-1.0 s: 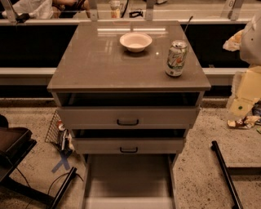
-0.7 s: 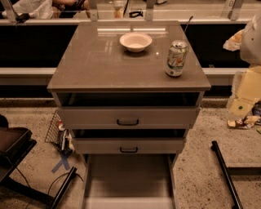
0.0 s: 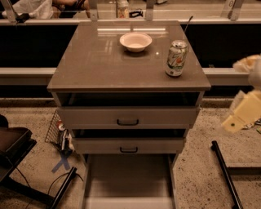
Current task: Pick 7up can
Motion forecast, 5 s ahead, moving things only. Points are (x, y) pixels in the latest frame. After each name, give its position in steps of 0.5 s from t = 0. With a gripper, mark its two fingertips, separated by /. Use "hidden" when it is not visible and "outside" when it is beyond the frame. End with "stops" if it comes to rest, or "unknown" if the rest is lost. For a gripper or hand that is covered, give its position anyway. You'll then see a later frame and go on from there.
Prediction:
7up can: (177, 58) (177, 58) (177, 58) (177, 58) (177, 58) (177, 58) (177, 58) (177, 58) (177, 58) (175, 58) (170, 58)
robot gripper: (220, 131)/(234, 66) (212, 133)/(237, 83) (202, 116)/(235, 75) (194, 103)/(234, 66) (192, 103)/(233, 65) (184, 85)/(224, 56) (177, 75)/(214, 51) (168, 68)/(203, 45) (161, 63)/(195, 41) (156, 60)/(183, 42) (155, 58)/(177, 43)

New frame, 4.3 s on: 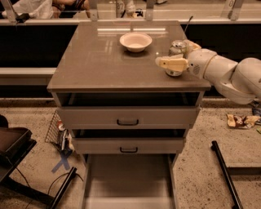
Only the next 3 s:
7up can: (177, 58) (172, 58) (167, 58) (165, 55) (175, 40) (182, 28) (189, 18)
robot gripper: (156, 61)/(185, 41) (156, 59)/(179, 42) (155, 56)/(174, 43) (156, 50)/(172, 41) (165, 34)/(183, 24) (173, 22)/(192, 12) (180, 12)/(199, 2)

